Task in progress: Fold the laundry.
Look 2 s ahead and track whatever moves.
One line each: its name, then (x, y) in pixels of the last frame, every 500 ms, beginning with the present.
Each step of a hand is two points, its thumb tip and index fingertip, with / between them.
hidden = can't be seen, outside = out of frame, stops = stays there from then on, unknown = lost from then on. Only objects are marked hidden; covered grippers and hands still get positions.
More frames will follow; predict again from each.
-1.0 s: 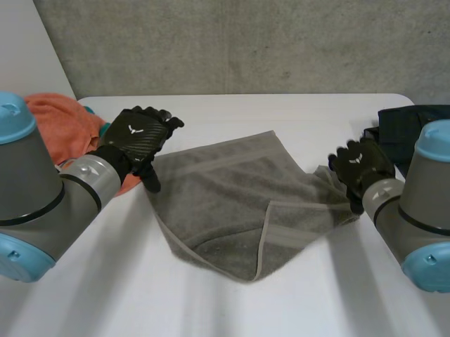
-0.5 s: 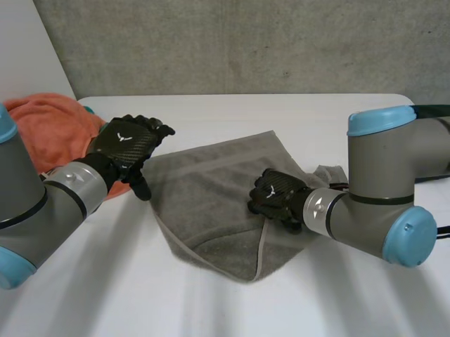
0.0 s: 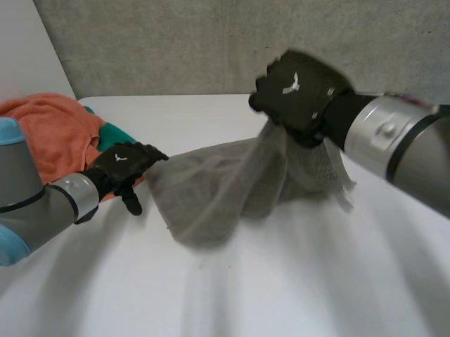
gray towel: (246, 179) (254, 131) (251, 116) (243, 122) (234, 127)
left robot hand: (137, 212)/(167, 158) (156, 203)/(172, 176) (153, 187)/(163, 171) (137, 167)/(146, 152) (120, 147)/(128, 134)
right robot hand: (285, 129)/(266, 112) outside outside outside (355, 130)/(347, 116)

